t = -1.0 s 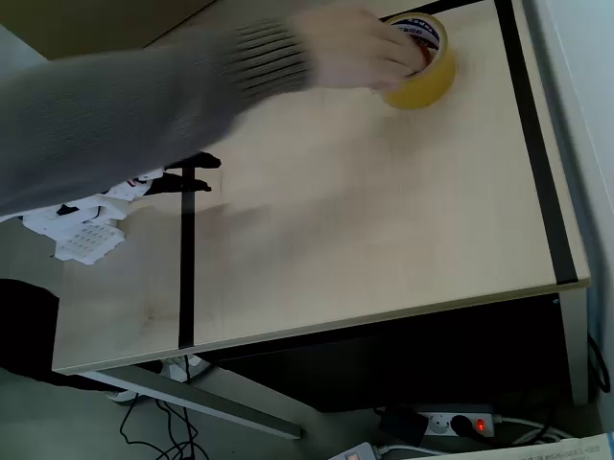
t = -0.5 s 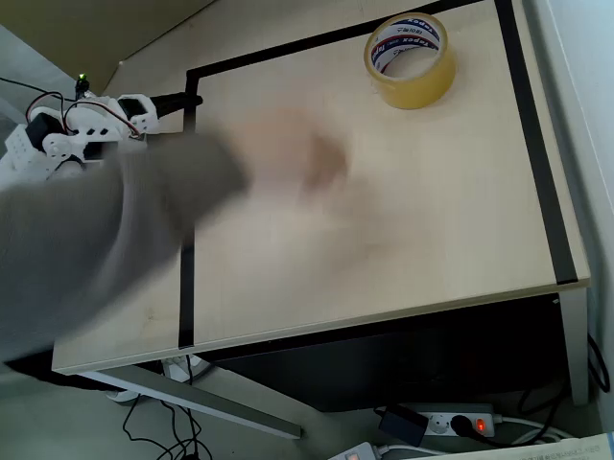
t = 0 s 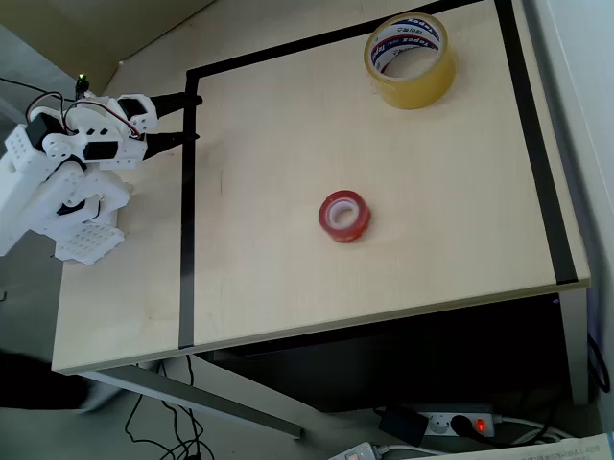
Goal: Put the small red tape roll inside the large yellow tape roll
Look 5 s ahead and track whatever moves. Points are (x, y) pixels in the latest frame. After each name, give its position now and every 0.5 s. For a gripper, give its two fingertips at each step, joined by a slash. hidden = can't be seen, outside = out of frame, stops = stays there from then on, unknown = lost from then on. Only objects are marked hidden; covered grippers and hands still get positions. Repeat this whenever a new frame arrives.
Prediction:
gripper: (195, 133)/(203, 104) (195, 133)/(203, 104) (209, 144)/(216, 120) (202, 121)/(199, 117) (201, 137)/(201, 137) (203, 155)/(201, 150) (212, 207)/(212, 201) (200, 195)/(200, 195) (277, 230)/(303, 221) (284, 213)/(317, 198) (328, 231)/(359, 219)

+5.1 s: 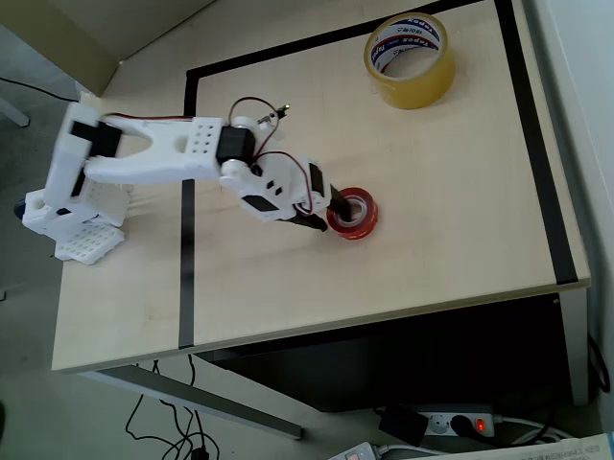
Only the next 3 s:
small red tape roll: (352, 213) (345, 108) (372, 38) (404, 51) (416, 59) stops
gripper: (329, 231)/(347, 226) (340, 124)/(346, 117) (379, 46)/(382, 37) (384, 69)/(398, 40) (296, 112)/(296, 112) (229, 122)/(229, 122) (212, 153)/(212, 153)

